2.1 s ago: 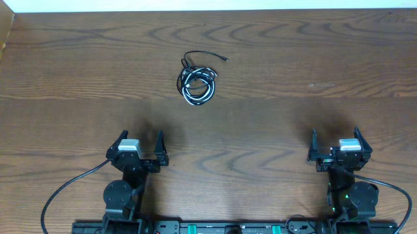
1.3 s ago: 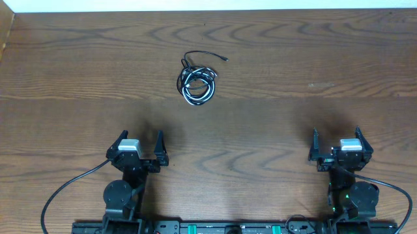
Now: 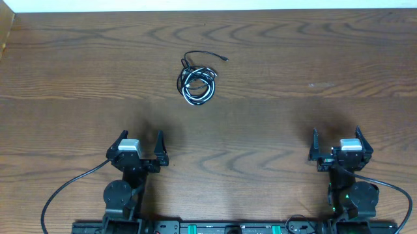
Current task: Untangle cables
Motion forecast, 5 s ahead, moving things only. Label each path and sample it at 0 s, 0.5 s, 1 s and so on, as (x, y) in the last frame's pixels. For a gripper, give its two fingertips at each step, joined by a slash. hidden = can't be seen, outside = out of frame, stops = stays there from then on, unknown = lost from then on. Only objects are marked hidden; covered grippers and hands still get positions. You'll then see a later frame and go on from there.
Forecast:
robot's left gripper: (128, 131)/(162, 132) (128, 131)/(162, 132) (128, 131)/(162, 132) (114, 121)/(151, 122) (81, 135)/(128, 139) (55, 127)/(110, 130) (95, 88)/(140, 92) (101, 74)/(145, 74) (120, 88)/(158, 86) (139, 113)/(160, 110) (150, 106)/(152, 106)

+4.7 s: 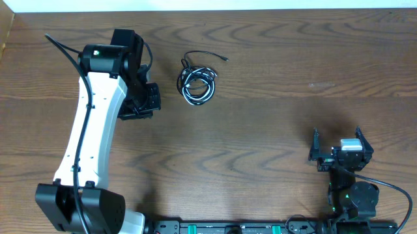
robot's left gripper: (149, 114)/(151, 114) (151, 99)/(153, 99) (153, 104)/(154, 104) (154, 107)/(160, 104) (149, 96)/(173, 80) (150, 97)/(171, 76) (149, 100)/(171, 79) (144, 106)/(166, 86) (144, 98)/(166, 76) (160, 105)/(181, 86) (169, 117)/(185, 103)

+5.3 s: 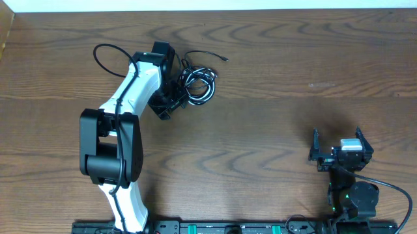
black cable: (196, 81) (196, 81) (198, 80) (200, 79) (204, 82) (208, 89) (206, 96) (202, 100) (202, 100) (207, 99) (211, 98)
white cable: (198, 86) (198, 86) (201, 86) (203, 86) (206, 88) (210, 95) (206, 103) (199, 108) (199, 108) (203, 108) (206, 107)
robot's left gripper: (170, 117)/(183, 106) (156, 104)/(171, 92) (180, 105)/(192, 88) (182, 100)/(194, 83) (199, 102)/(209, 86) (201, 113)/(208, 106) (184, 115)/(188, 112) (174, 114)/(178, 112) (175, 111)/(178, 110) (176, 111)/(177, 110) (188, 104)/(189, 104)

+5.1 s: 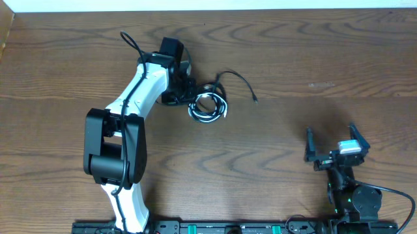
white cable: (207, 107) (210, 104) (213, 104) (216, 104) (214, 105) (213, 105) (211, 106) stops
robot's left gripper: (192, 99)/(193, 99) (191, 96)/(200, 95) (187, 96)/(209, 93) (193, 98)/(213, 95) (183, 98)/(203, 95) (184, 92)/(203, 88) stops
robot's right gripper: (306, 130)/(344, 123) (304, 120)/(344, 106) (285, 82)/(316, 68) (277, 83)/(287, 83) (243, 95)/(249, 95) (226, 93)/(232, 93) (218, 113)/(219, 114) (228, 79)/(251, 82) (239, 81)/(263, 87) stops

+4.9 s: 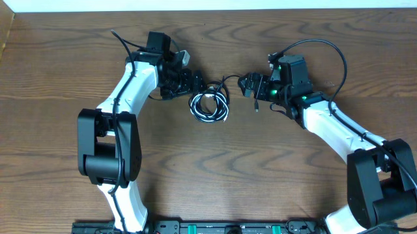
robot's right gripper: (239, 81)/(263, 87) (239, 82)/(263, 87) (239, 78)/(263, 84) (242, 81)/(255, 83) (230, 85)/(244, 86) (226, 79)/(236, 81) (219, 83)/(227, 84) (212, 82)/(220, 84) (209, 83)/(218, 84) (210, 82)/(219, 83) (212, 82)/(212, 82)

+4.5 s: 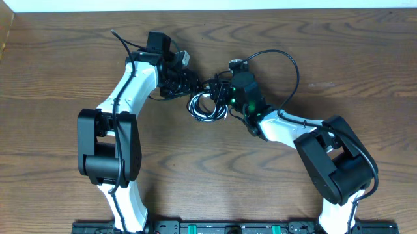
black cable: (210, 98) (218, 100) (226, 103) (231, 111) (233, 113) stops
white cable: (207, 106) (216, 108) (225, 110) (229, 118) (232, 120) stops
robot's left gripper: (187, 91)/(203, 88) (187, 91)/(203, 88) (188, 91)/(203, 88) (203, 94)/(218, 94) (208, 95)/(222, 97) (214, 97)/(228, 99) (221, 100)/(235, 103) (221, 98)/(233, 102) (224, 96)/(233, 98) (231, 103)/(240, 106) (227, 105)/(236, 108)
robot's right gripper: (210, 82)/(219, 83) (212, 82)/(212, 82) (226, 86)/(226, 86) (228, 97)/(230, 98) (237, 94)/(243, 96) (236, 89)/(241, 90) (236, 98)/(241, 99) (242, 107)/(248, 109) (241, 109)/(247, 110) (242, 108)/(247, 110) (244, 104)/(250, 106)

